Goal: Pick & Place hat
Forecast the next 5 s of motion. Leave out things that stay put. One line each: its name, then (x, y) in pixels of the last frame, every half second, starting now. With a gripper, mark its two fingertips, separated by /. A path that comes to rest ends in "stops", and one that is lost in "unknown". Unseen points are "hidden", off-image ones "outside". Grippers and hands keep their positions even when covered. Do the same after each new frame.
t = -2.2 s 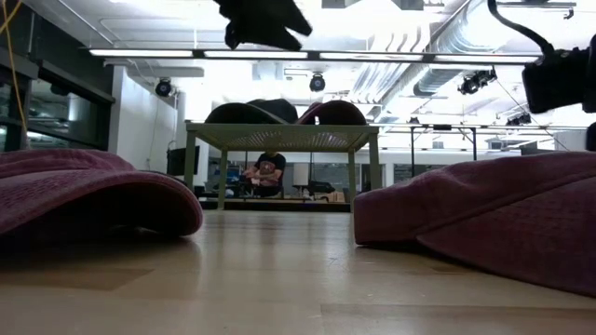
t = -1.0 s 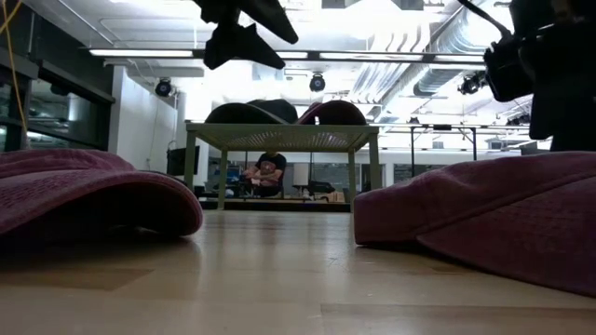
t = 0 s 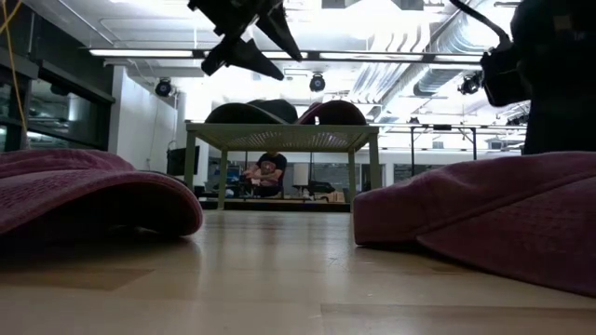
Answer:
maroon baseball cap: (503, 216) (497, 220) (485, 213) (442, 160) (400, 82) (394, 60) (395, 59) (402, 57) (395, 53) (374, 43) (371, 19)
robot's left gripper: (283, 77)/(300, 59) (290, 75)/(304, 56) (293, 70)/(305, 47) (298, 60)/(308, 33) (325, 21)/outside (328, 18)/outside (329, 14)/outside (328, 13)/outside outside outside outside
robot's right gripper: (536, 158)/(546, 186) (539, 185)/(554, 209) (538, 191)/(540, 192) (446, 85)/(446, 85) (410, 21)/(410, 21) outside outside outside outside outside outside

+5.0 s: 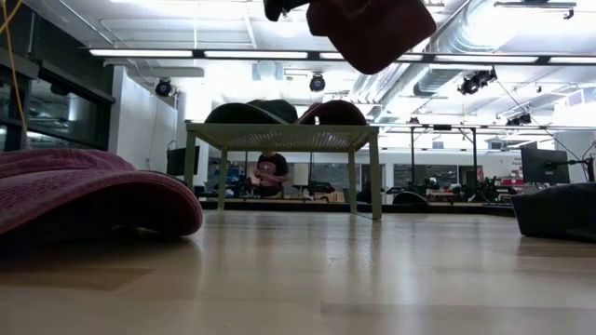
maroon baseball cap: (371, 19) (369, 9) (369, 3) (370, 4) (371, 2) (356, 11) (359, 12) (352, 3) (324, 11) (331, 37) (328, 56)
robot's left gripper: outside outside outside outside outside outside outside outside outside (331, 8)/(331, 8) (328, 23)/(328, 23)

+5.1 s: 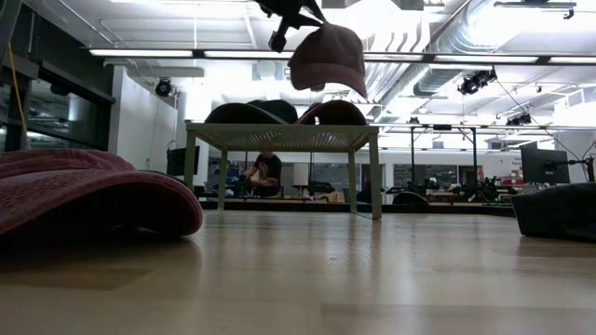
maroon baseball cap: (328, 60) (322, 72) (326, 89) (325, 88) (326, 87) (325, 91) (325, 98) (327, 106) stops
robot's left gripper: (328, 27)/(328, 27) (324, 40)/(324, 40) (327, 57)/(327, 57) (324, 58)/(324, 58) (326, 54)/(326, 54) (322, 60)/(323, 60) (319, 65)/(326, 56) (316, 29)/(324, 16) outside outside (244, 13)/outside
robot's right gripper: outside outside outside outside outside outside outside outside outside/(435, 6) outside/(435, 14) outside/(437, 16)

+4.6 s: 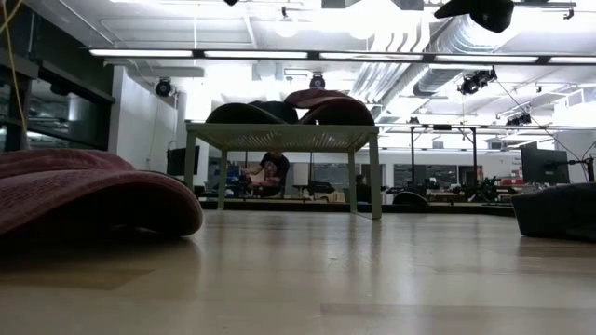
dark green baseball cap: (577, 212) (577, 212) (577, 212) (577, 212) (577, 212) (577, 212) (578, 213) (579, 215) (577, 215) (556, 181) (525, 115)
robot's left gripper: outside (228, 18)/(235, 5) (192, 17)/(200, 7) (205, 10)/outside outside outside (230, 4)/outside (231, 9)/outside (231, 9)/outside (230, 9)/outside outside
robot's right gripper: outside/(435, 15) outside/(437, 16) (448, 14)/(450, 33) (471, 31)/(475, 52) (551, 75)/(564, 88) (591, 107)/outside outside outside outside (573, 164)/(574, 165) (513, 81)/(514, 81)

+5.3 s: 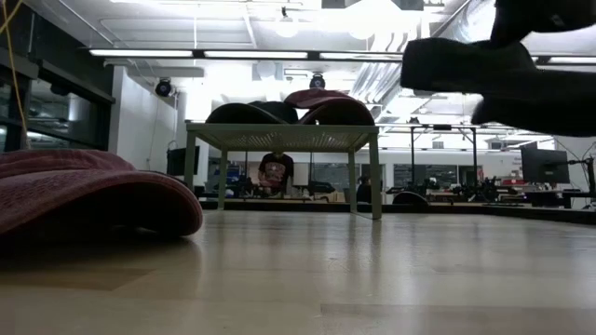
dark green baseball cap: (508, 86) (486, 61) (441, 51) (416, 50) (392, 49) (384, 50) (382, 48) (385, 44) (391, 45) (397, 50) (392, 47)
robot's left gripper: outside outside outside outside (354, 3)/outside (347, 17)/outside (350, 20)/outside (344, 26)/(368, 5) (351, 23)/outside (364, 10)/(367, 7) (360, 12)/(362, 10)
robot's right gripper: (497, 57)/(497, 57) (476, 34)/(477, 34) (446, 27)/(446, 28) (409, 22)/(410, 22) (393, 22)/(393, 22) (388, 18)/(388, 18) (385, 15)/(386, 15) (390, 10)/(390, 10) (391, 11)/(391, 12) (396, 18)/(397, 18) (403, 11)/(405, 17)

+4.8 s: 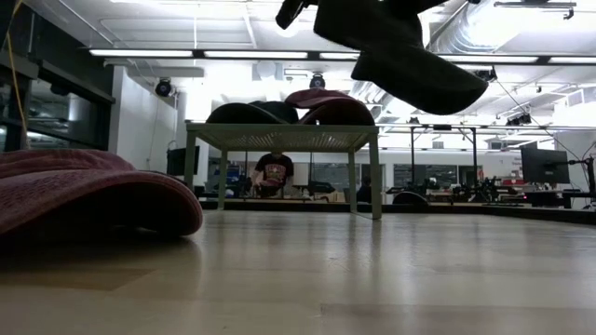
dark green baseball cap: (397, 51) (385, 40) (372, 29) (374, 12) (378, 3) (369, 33) (358, 44) (343, 21) (337, 6) stops
robot's left gripper: (364, 10)/(367, 7) outside outside outside outside outside outside outside outside outside outside
robot's right gripper: (398, 19)/(399, 20) outside outside outside outside outside outside outside outside outside outside

